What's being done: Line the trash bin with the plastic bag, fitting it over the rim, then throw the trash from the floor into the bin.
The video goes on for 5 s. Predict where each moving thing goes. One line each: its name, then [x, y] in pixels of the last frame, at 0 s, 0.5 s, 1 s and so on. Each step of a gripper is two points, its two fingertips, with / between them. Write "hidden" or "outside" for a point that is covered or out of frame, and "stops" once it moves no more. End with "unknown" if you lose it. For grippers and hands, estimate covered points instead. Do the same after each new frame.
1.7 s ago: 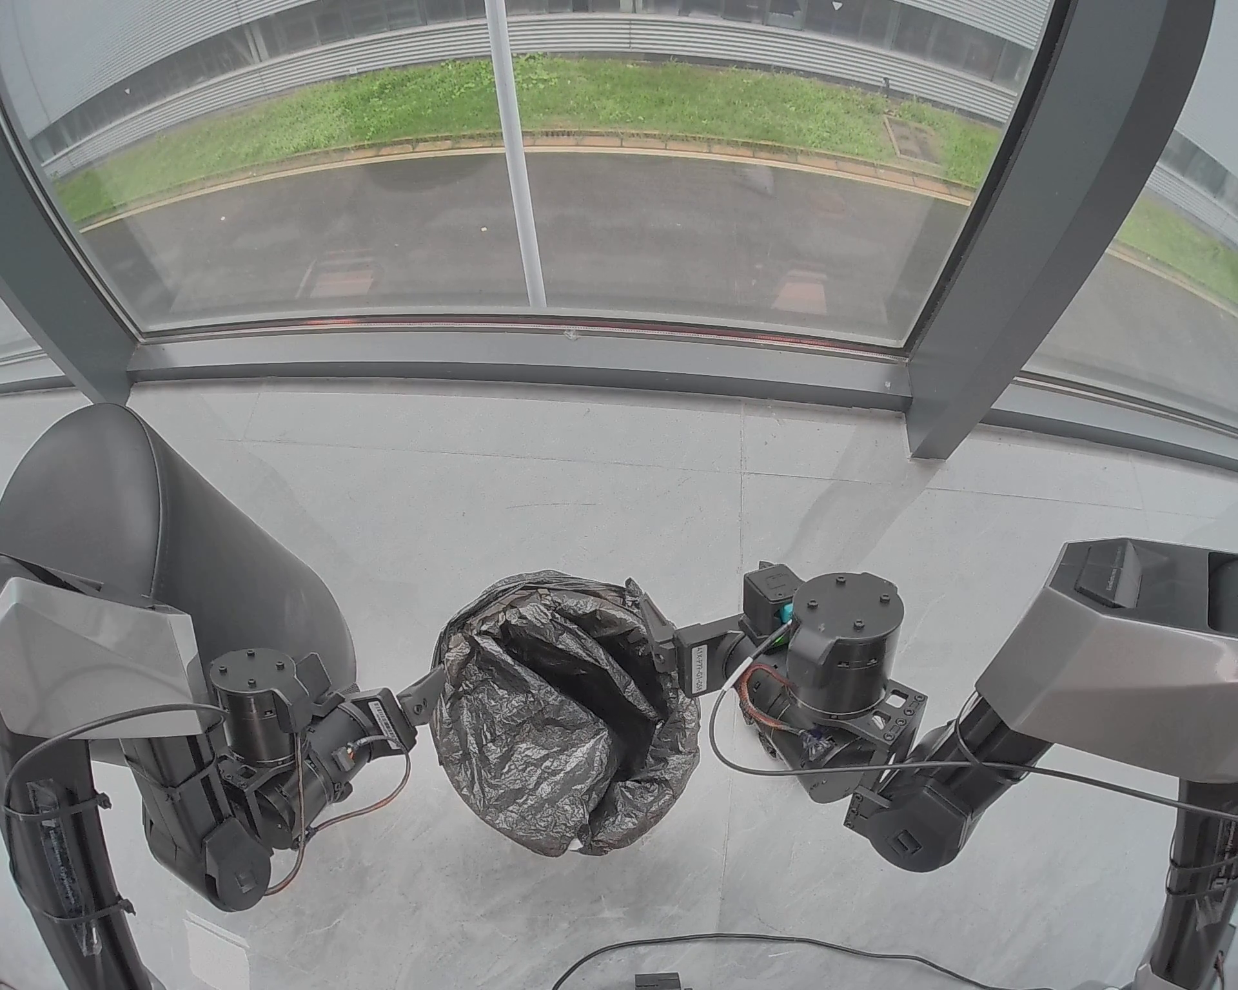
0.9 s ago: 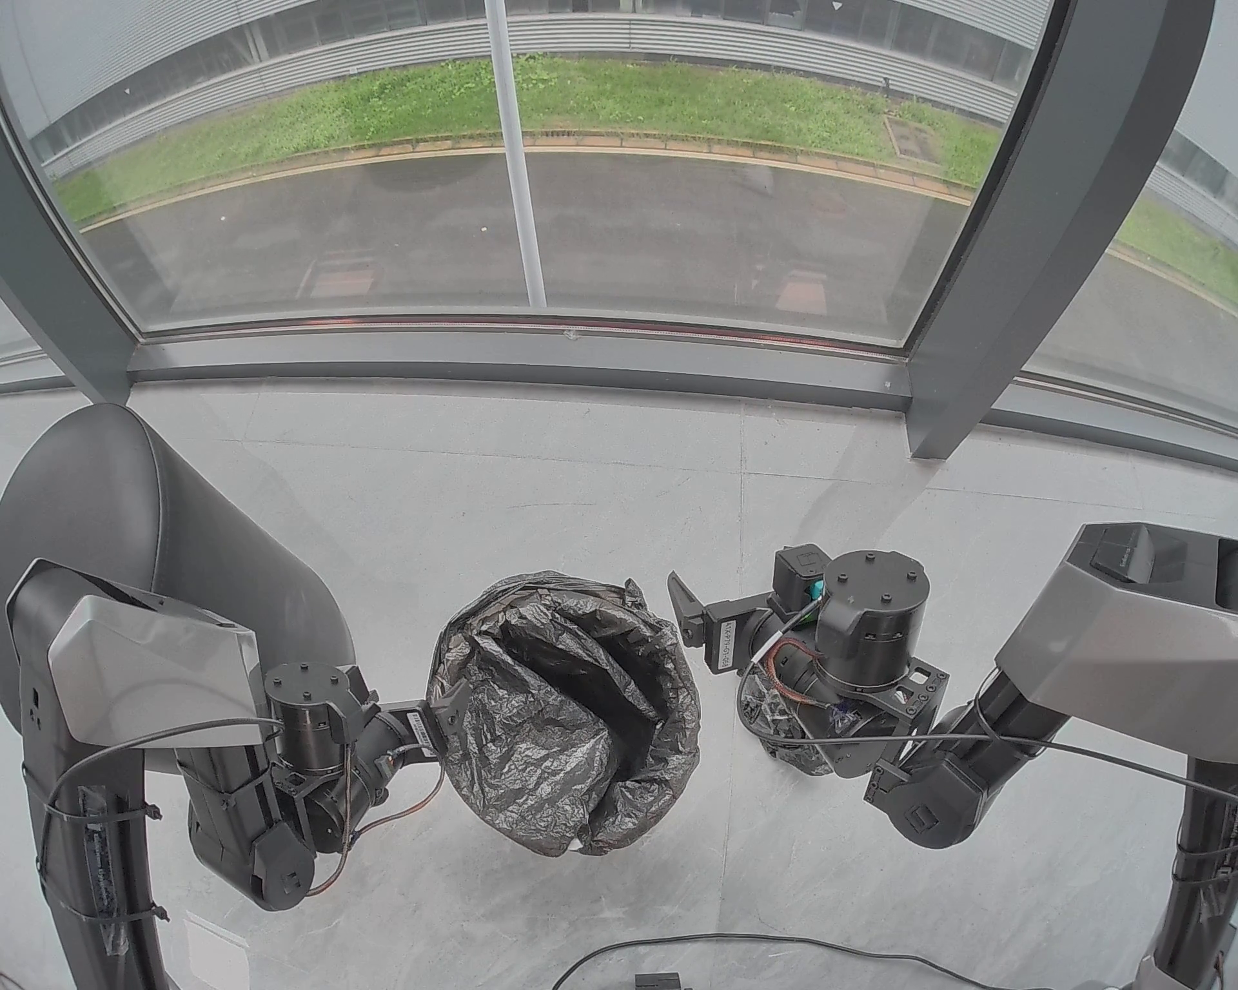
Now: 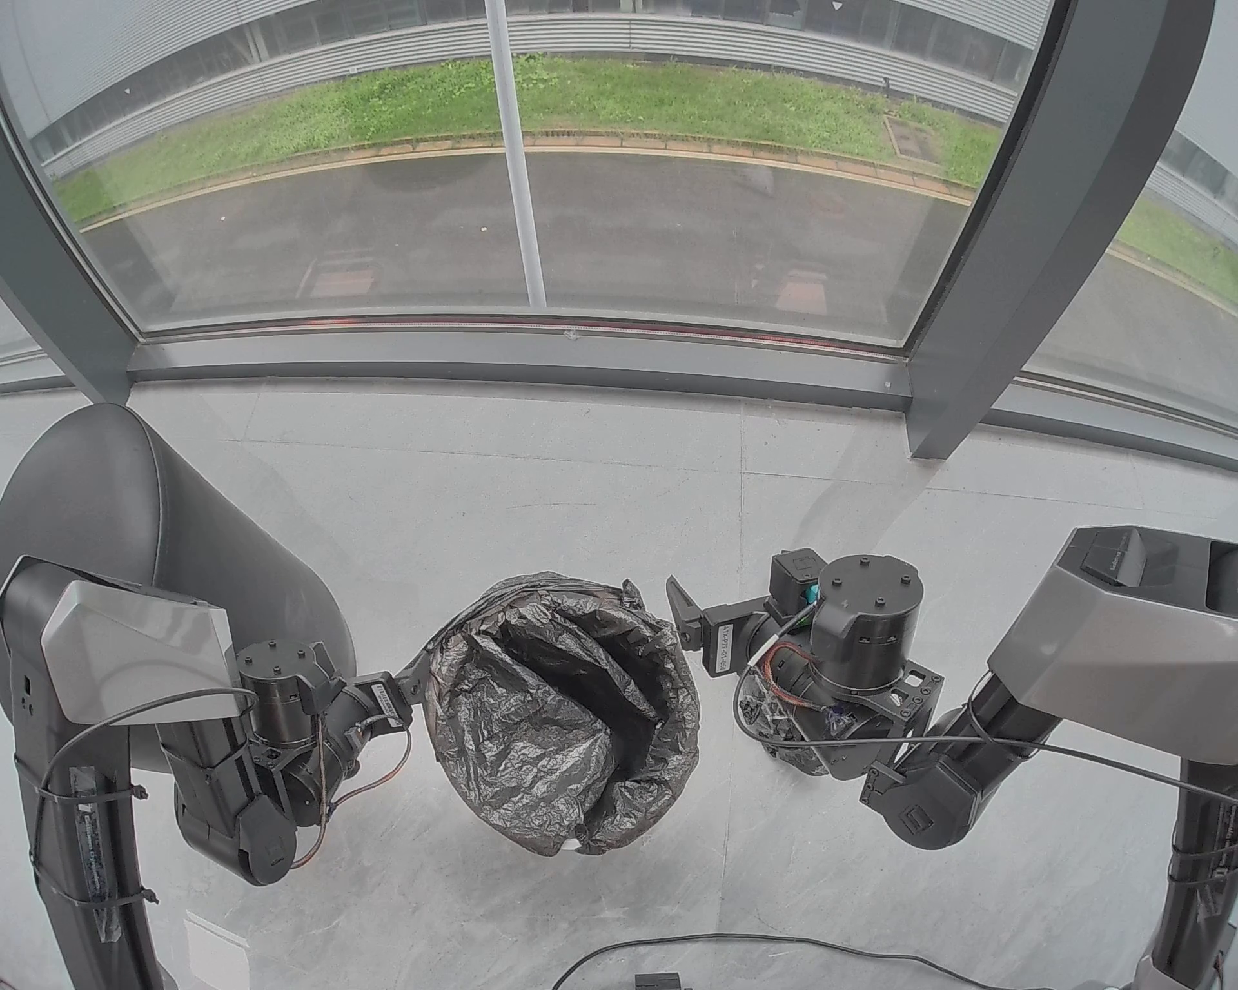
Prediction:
robot's left gripper: [347, 684]/[426, 667] [347, 689]/[425, 673] [353, 705]/[430, 690] [366, 733]/[441, 719] [355, 734]/[429, 718] [327, 666]/[406, 643] [386, 687]/[485, 695] [412, 688]/[509, 711] [409, 687]/[501, 710] [404, 691]/[496, 713] [387, 686]/[486, 705]

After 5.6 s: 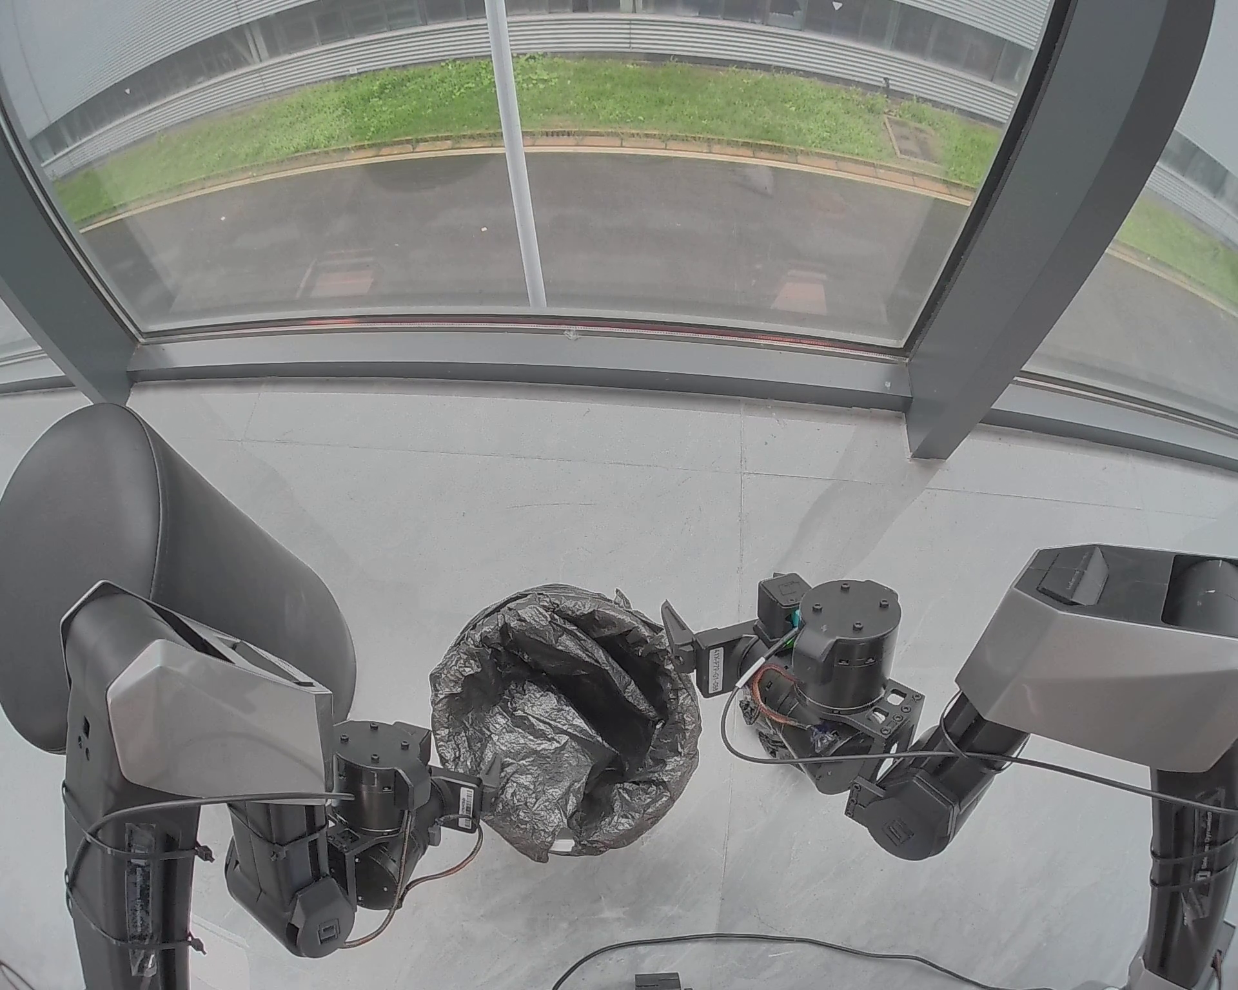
robot's left gripper: [399, 742]/[494, 768] [406, 751]/[498, 781] [412, 726]/[503, 754] [363, 616]/[464, 621] [244, 505]/[334, 489] [181, 462]/[238, 412] [168, 452]/[221, 397] [172, 459]/[225, 405] [176, 463]/[229, 410] [182, 472]/[236, 420] [186, 476]/[240, 424]
robot's right gripper: [671, 607]/[774, 582] [671, 609]/[773, 584] [670, 612]/[773, 587] [675, 616]/[776, 590] [760, 664]/[853, 639] [788, 671]/[870, 638] [747, 619]/[825, 585] [713, 649]/[789, 616] [716, 701]/[792, 672] [763, 754]/[834, 726] [788, 798]/[856, 763]

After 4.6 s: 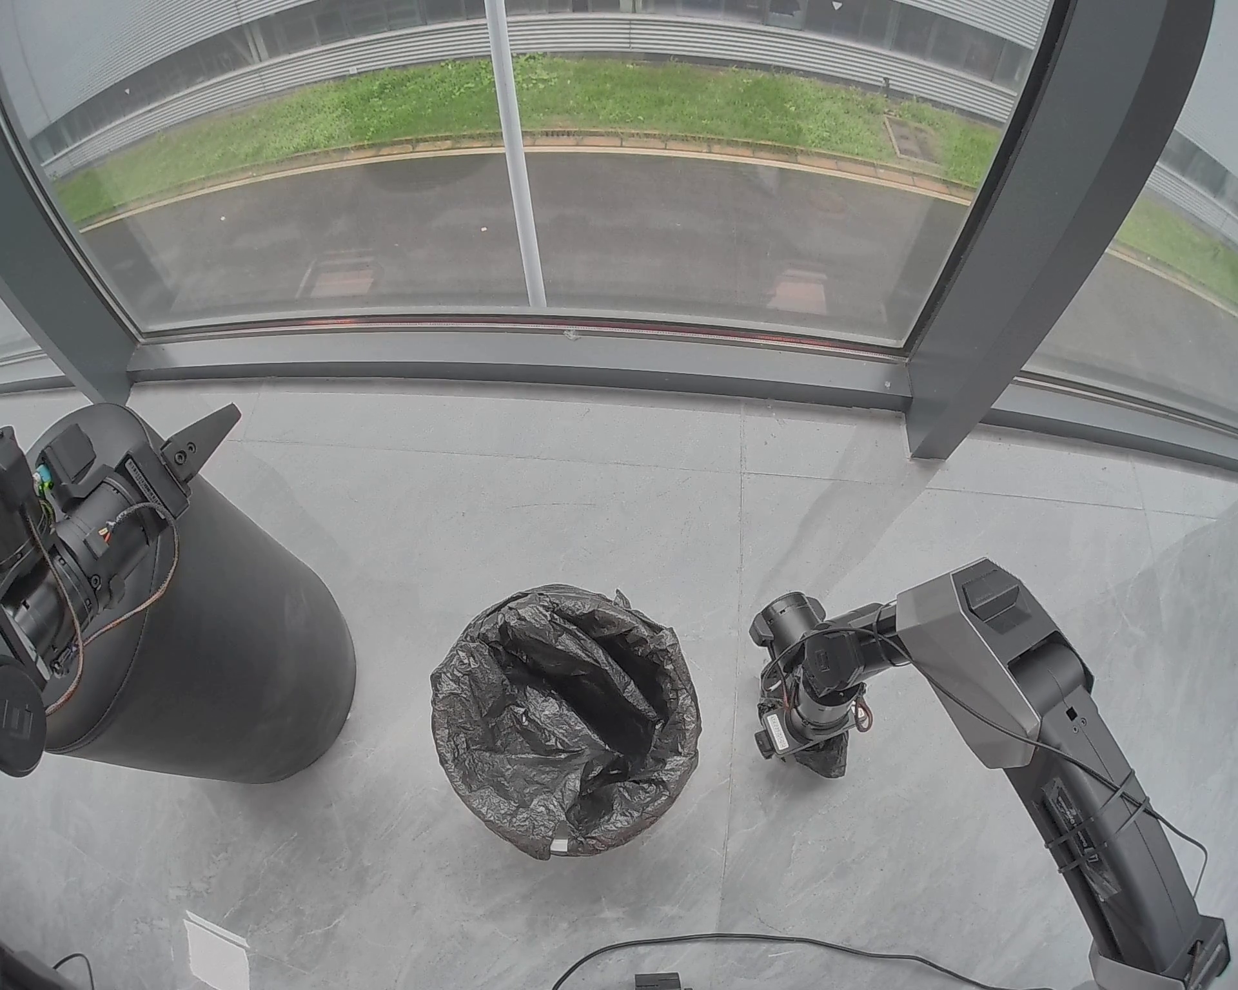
crumpled plastic trash: [799, 710] [792, 711] [788, 696] [780, 688] [770, 679] [760, 669] [760, 557] [650, 534] [616, 620] [598, 693] [568, 727]
robot's left gripper: [183, 474]/[238, 422] [186, 476]/[240, 425] [188, 480]/[243, 428] [188, 481]/[243, 430] [188, 481]/[244, 431] [187, 480]/[242, 429] [181, 471]/[235, 419] [175, 465]/[228, 413] [138, 480]/[196, 443] [64, 675]/[133, 700] [17, 750]/[101, 788]
robot's right gripper: [770, 754]/[841, 726] [784, 802]/[851, 767] [754, 751]/[821, 714] [757, 727]/[818, 690] [785, 711]/[789, 709] [784, 690]/[787, 688] [788, 585]/[792, 582] [701, 567]/[705, 562] [676, 658]/[680, 653] [641, 754]/[646, 750] [595, 768]/[599, 764]

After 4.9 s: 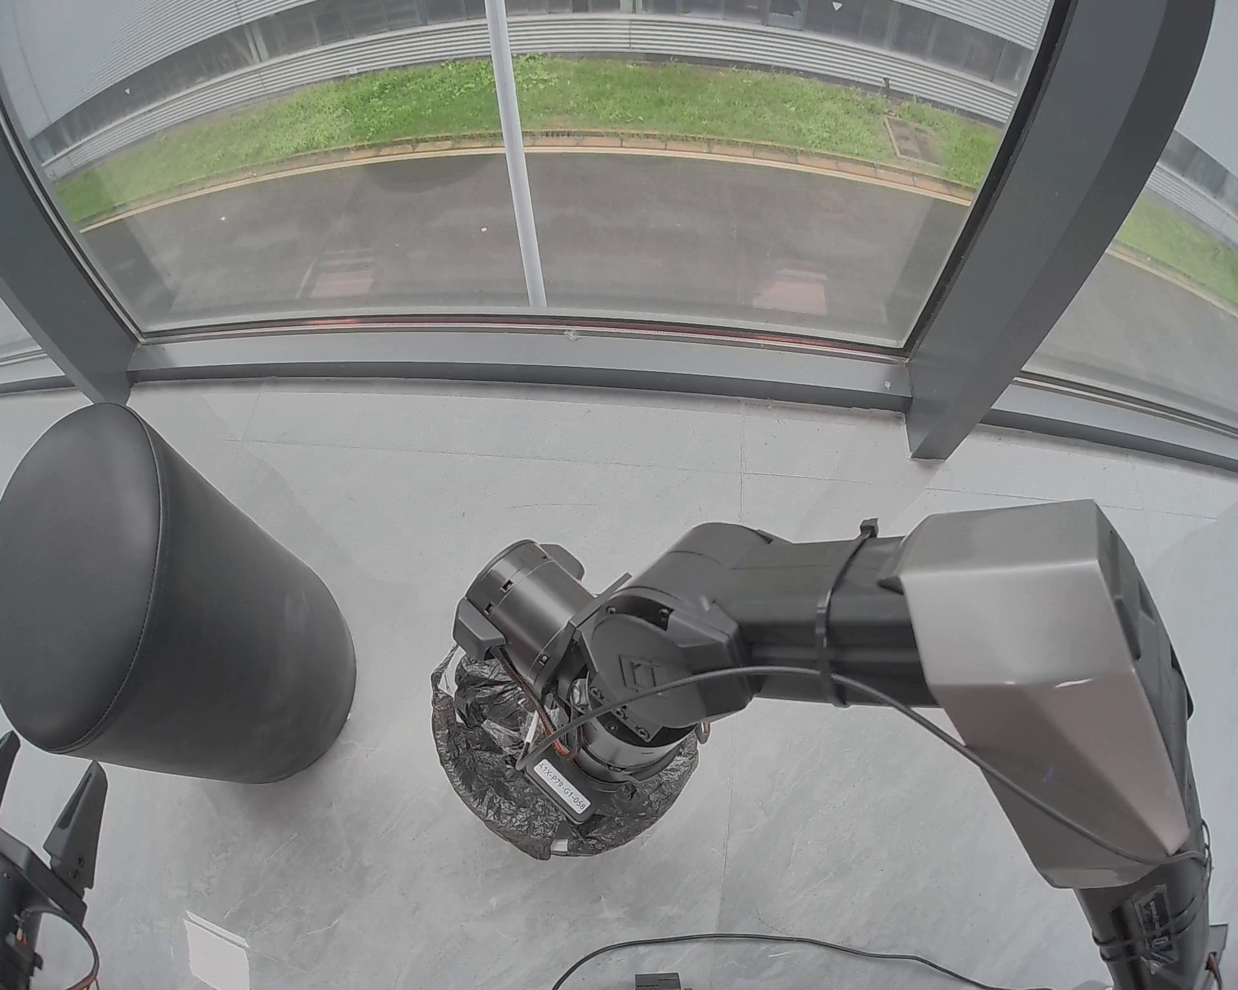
crumpled plastic trash: [565, 725] [582, 737] [586, 737] [587, 739] [587, 740] [586, 739] [574, 724] [563, 710] [551, 696] [549, 721] [547, 737]
robot's left gripper: [24, 741]/[103, 771] [4, 795]/[90, 823] [77, 832]/[171, 888] [95, 845]/[175, 909] [41, 825]/[126, 870] [46, 829]/[123, 868] [48, 831]/[119, 865] stops
robot's right gripper: [594, 765]/[598, 761] [618, 765]/[622, 761] [627, 761]/[630, 757] [632, 761]/[636, 758] [628, 765]/[632, 762] [604, 771]/[641, 736] [544, 756]/[624, 689] [510, 763]/[590, 690] [459, 771]/[545, 705] [486, 752]/[568, 696] [498, 753]/[574, 697]

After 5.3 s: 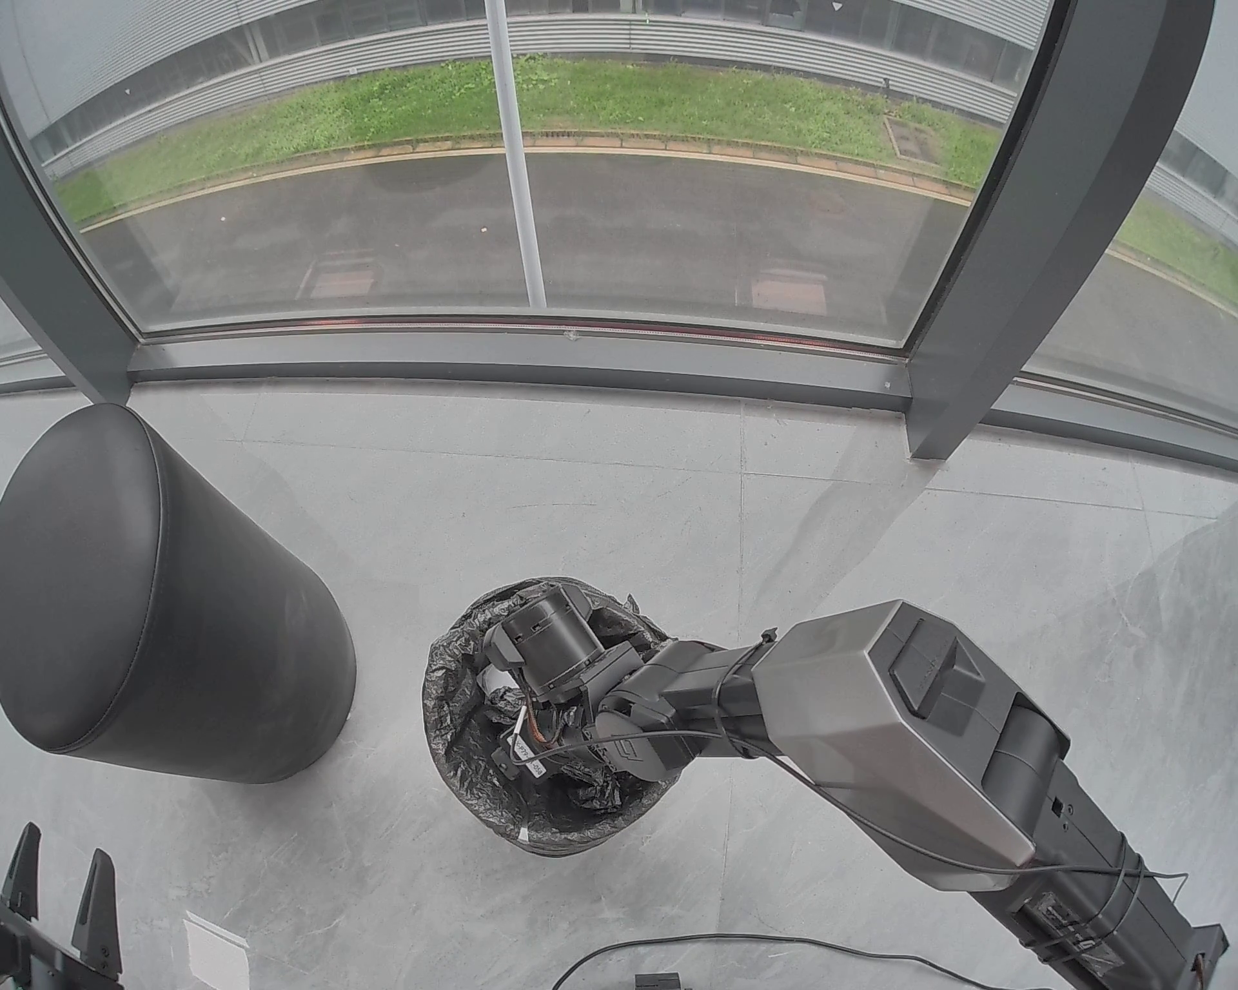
robot's right gripper: [503, 750]/[579, 693] [447, 750]/[525, 680] [451, 750]/[524, 688] [482, 754]/[553, 696] [513, 761]/[581, 706] [524, 770]/[588, 713] [502, 734]/[569, 671] [467, 755]/[534, 685] [501, 783]/[566, 721] [519, 794]/[582, 735] [512, 782]/[576, 722]

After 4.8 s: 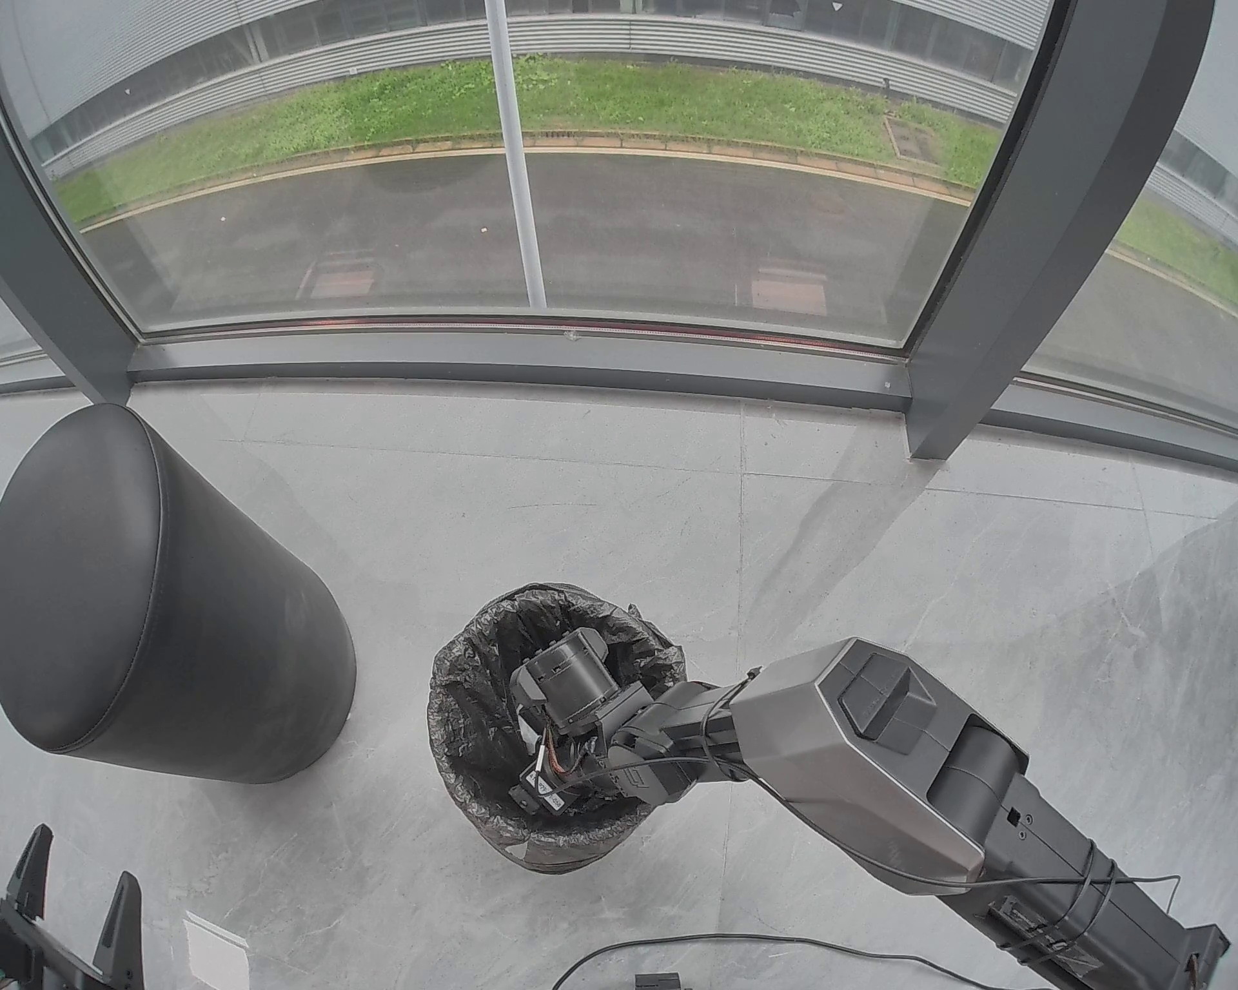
robot's left gripper: [56, 833]/[135, 878] [64, 843]/[154, 893] stops
robot's right gripper: [518, 790]/[581, 731] [495, 757]/[562, 695] [472, 679]/[547, 597] [597, 577]/[684, 482] [873, 630]/[934, 504] [1136, 586]/[1186, 472] outside outside [1225, 405]/outside [1181, 582]/outside [1177, 696]/outside

